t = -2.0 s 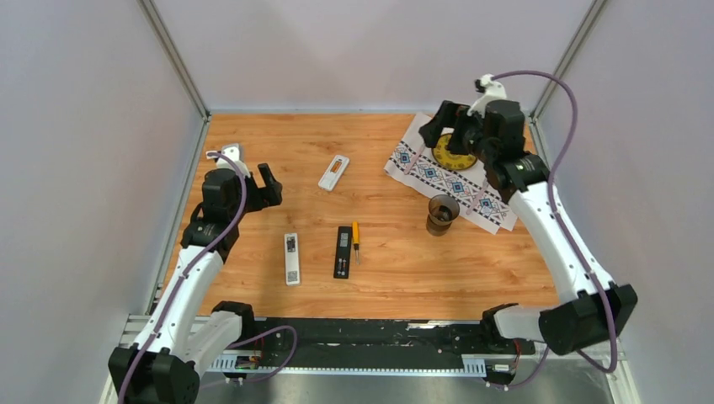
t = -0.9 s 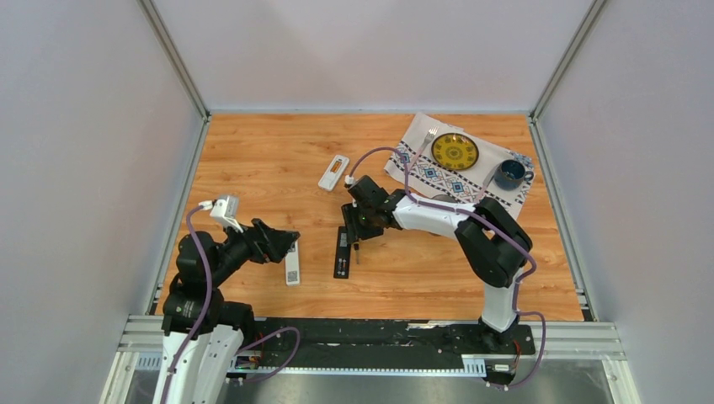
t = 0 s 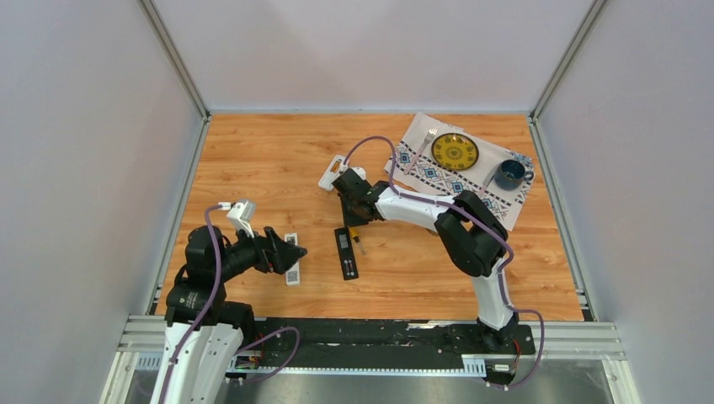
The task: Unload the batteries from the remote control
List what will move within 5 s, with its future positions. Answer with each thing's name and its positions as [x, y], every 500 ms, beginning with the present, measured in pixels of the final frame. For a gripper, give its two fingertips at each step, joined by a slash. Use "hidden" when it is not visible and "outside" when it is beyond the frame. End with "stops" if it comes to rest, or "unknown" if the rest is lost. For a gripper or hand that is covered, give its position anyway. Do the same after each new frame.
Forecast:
yellow-handled screwdriver: [356, 237] [359, 236] [367, 230] [374, 224] [374, 222] [370, 220] [360, 228] [362, 238] stops
robot's left gripper: [285, 244]/[305, 248] [283, 242]/[303, 247] [290, 246]/[307, 251] [320, 248]/[338, 256] [368, 233]/[383, 239] [383, 227]/[383, 227] [366, 234]/[367, 235] [372, 252]/[372, 254] [373, 255]/[374, 257] [371, 247]/[371, 247] [373, 246]/[373, 246]
robot's right gripper: [349, 224]/[353, 223] [354, 220]/[355, 220] [364, 213]/[365, 213] [371, 208]/[372, 208] [369, 210]/[369, 210] [373, 204]/[382, 204] [373, 210]/[392, 199] [365, 229]/[364, 216] [364, 225]/[363, 224] [366, 219]/[367, 219] [366, 219]/[370, 216]

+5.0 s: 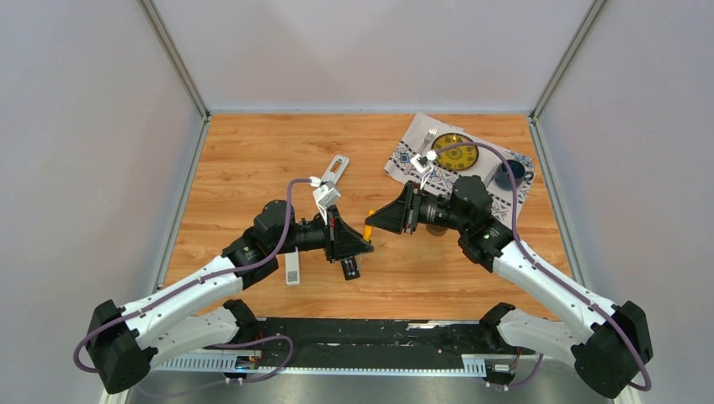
yellow-handled screwdriver: [366, 235] [371, 234] [379, 233] [380, 232] [379, 234] [379, 235] [382, 233] [395, 223] [404, 218] stops
white remote control: [292, 259] [292, 259] [292, 259] [293, 259] [296, 259] [298, 258] [297, 247] [341, 237] [386, 235] [392, 251] [393, 252]
robot's left gripper: [372, 245]/[373, 246] [357, 231]/[368, 246] [289, 243]/[312, 243] [270, 266]/[296, 264] [288, 269]/[307, 269] [294, 269]/[305, 268] [289, 267]/[301, 267] [323, 248]/[333, 250] [394, 248]/[404, 253] [383, 259]/[396, 265] [364, 261]/[383, 268]
robot's right gripper: [366, 218]/[369, 216] [374, 216]/[375, 215] [383, 213]/[384, 213] [382, 215]/[383, 214] [381, 216]/[382, 215] [380, 217]/[381, 216] [382, 216]/[383, 215] [402, 202]/[403, 201] [410, 202]/[412, 201] stops

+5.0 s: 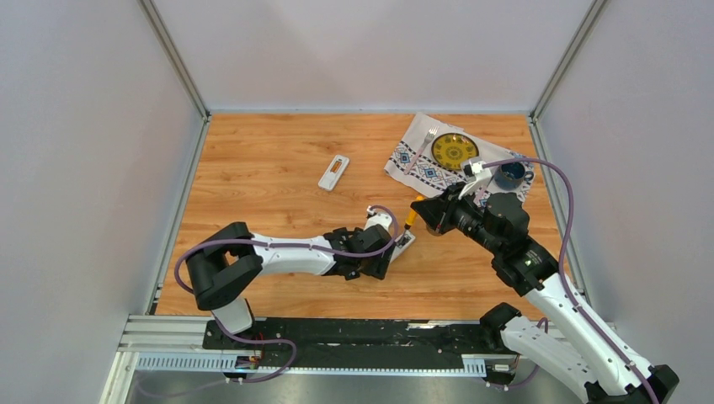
yellow-handled screwdriver: [409, 220] [409, 221] [409, 220] [410, 220] [412, 221] [415, 220] [421, 222] [420, 224] [406, 231] [395, 238] [391, 237]
white remote control: [393, 252] [393, 252] [393, 252] [393, 252] [393, 252] [393, 252] hidden hidden [368, 266] stops
black remote control: [346, 253] [348, 251] hidden hidden [349, 228] stops
small battery: [404, 243] [404, 243] [404, 243] [404, 243] [404, 243] [404, 243] hidden hidden [379, 256] stops
small battery: [402, 241] [402, 241] [402, 241] [402, 241] [402, 241] [402, 241] hidden hidden hidden [376, 254] [376, 254]
robot's left gripper: [365, 260]/[384, 268] [337, 266]/[360, 271] [330, 262]/[350, 267] [339, 250]/[361, 254] [335, 231]/[357, 234] [370, 240]/[390, 249] [377, 254]/[396, 266] [368, 265]/[377, 271] [344, 274]/[357, 284] stops
robot's right gripper: [414, 204]/[416, 203] [414, 205]/[416, 204] [414, 204]/[416, 203] [415, 203]/[417, 203] [416, 206]/[418, 206] [419, 206]/[421, 205] [425, 207]/[427, 207] [426, 208]/[428, 208] [410, 216]/[411, 216] [397, 221]/[398, 221] [395, 218]/[397, 218]

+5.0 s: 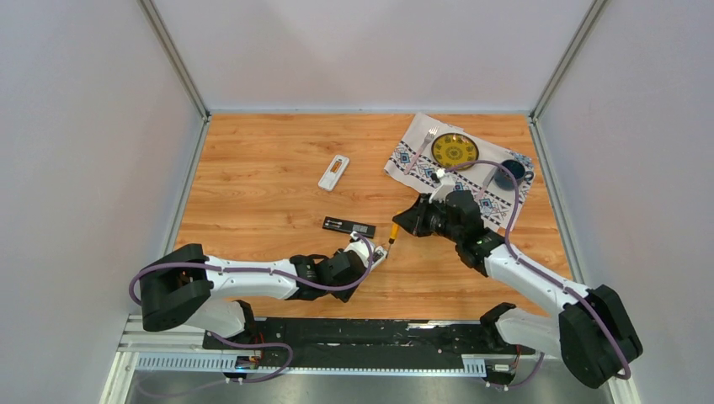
yellow-handled screwdriver: [392, 238] [388, 232] [388, 231] [388, 231] [386, 231] [372, 235] [374, 237] [372, 236] [373, 237] [376, 238] [384, 233]
small battery: [378, 257] [378, 257] [378, 257] [378, 257] [378, 257] [378, 255] [379, 254] [379, 254] [381, 265] [388, 289] [392, 303]
robot's right gripper: [395, 218]/[397, 218] [391, 214]/[392, 214] [390, 213]/[391, 213] [389, 214]/[391, 214] [385, 213]/[386, 213] [372, 217]/[374, 217] [374, 220]/[375, 220] [377, 219]/[378, 219] [370, 221]/[371, 221] [375, 225]/[377, 225] [383, 215]/[385, 215]

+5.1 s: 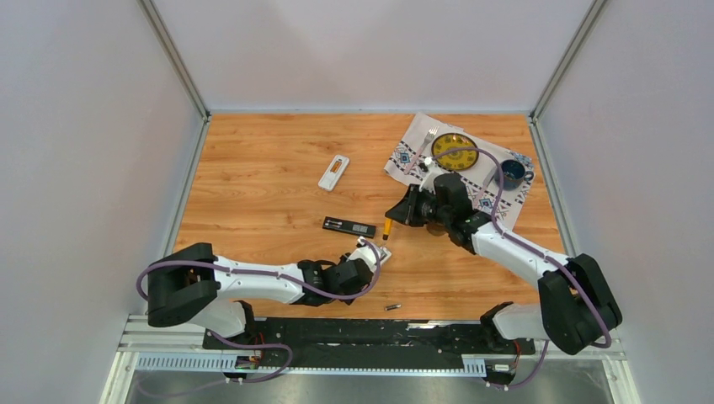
yellow-handled screwdriver: [386, 232] [393, 231] [395, 230] [400, 229] [406, 227] [406, 229] [404, 229] [403, 229] [397, 231] [390, 235] [397, 234]
white remote control: [370, 267] [378, 267] [381, 266] [385, 264] stops
small battery: [382, 254] hidden hidden [397, 252] [398, 252] [398, 252] [398, 252] [398, 252] [403, 250] [408, 243] [399, 221]
robot's left gripper: [348, 281]/[356, 289] [354, 280]/[365, 292] [362, 279]/[370, 288] [367, 277]/[375, 286] [369, 276]/[377, 285] stops
robot's right gripper: [388, 214]/[390, 214] [396, 211]/[397, 211] [398, 212]/[399, 212] [404, 211]/[406, 211] [410, 208]/[412, 208] [408, 212]/[410, 212] [407, 211]/[409, 211] [401, 210]/[403, 210] [398, 206]/[399, 206] [390, 219]/[391, 219] [400, 217]/[402, 217]

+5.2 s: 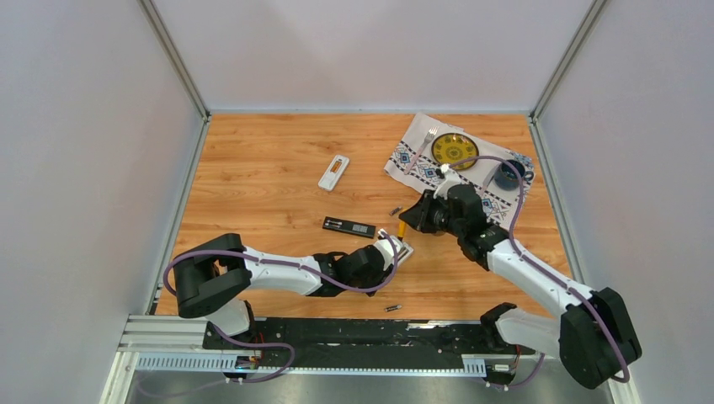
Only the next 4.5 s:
yellow-handled screwdriver: [400, 233] [412, 221] [416, 215] [414, 218] stops
white remote control: [390, 262] [380, 267] [356, 222] [290, 210] hidden [296, 227] stops
robot's left gripper: [374, 274]/[382, 283] [361, 277]/[370, 285] [340, 237]/[350, 243] [282, 231]/[294, 232] [283, 245]/[295, 245] [291, 242]/[302, 243] [284, 231]/[306, 233] [288, 222]/[309, 226] [315, 198]/[334, 202] [339, 206]/[355, 210]
robot's right gripper: [402, 216]/[404, 216] [418, 201]/[419, 201] [423, 197]/[425, 197] [421, 198]/[422, 198] stops

